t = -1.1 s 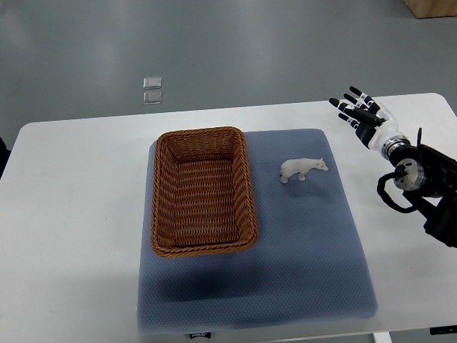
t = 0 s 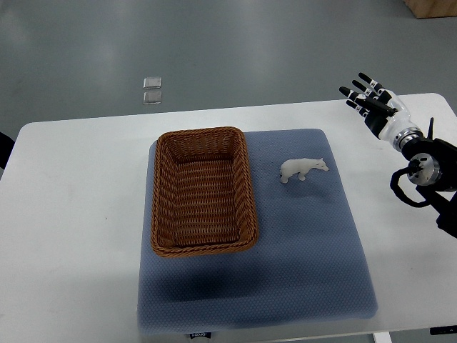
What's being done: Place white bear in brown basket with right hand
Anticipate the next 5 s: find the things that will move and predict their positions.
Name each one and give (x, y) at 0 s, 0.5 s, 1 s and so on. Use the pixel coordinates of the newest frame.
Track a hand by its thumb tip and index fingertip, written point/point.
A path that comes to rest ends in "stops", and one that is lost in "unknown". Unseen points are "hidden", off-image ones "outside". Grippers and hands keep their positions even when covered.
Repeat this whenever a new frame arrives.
white toy bear: (303, 169) (303, 169) (303, 169) (303, 169) (303, 169) (303, 169) (303, 169) (303, 169) (302, 160) (270, 145) (215, 165)
white and black robot hand: (356, 100)/(361, 75) (355, 100)/(359, 74) (347, 100)/(351, 72) (322, 106)/(328, 73) (307, 152)/(288, 104) (312, 177)/(285, 133) (308, 185)/(281, 148) (302, 183)/(281, 161) (299, 168)/(283, 156) (267, 155)/(250, 142) (215, 167)/(189, 149)

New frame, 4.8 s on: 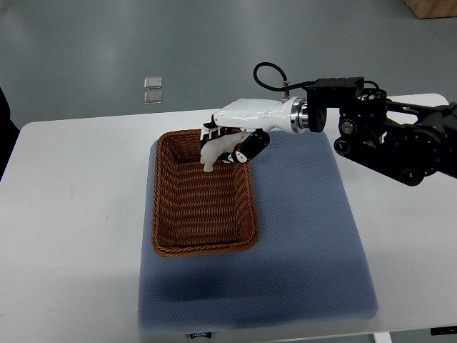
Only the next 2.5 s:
white toy bear: (223, 147) (202, 192) (210, 194) (218, 195) (224, 197) (224, 197)
white and black robot hand: (221, 159)/(202, 145) (207, 179)/(168, 154) (243, 150)/(222, 123) (279, 121)/(276, 93) (311, 98)/(323, 70) (324, 101)/(341, 81)

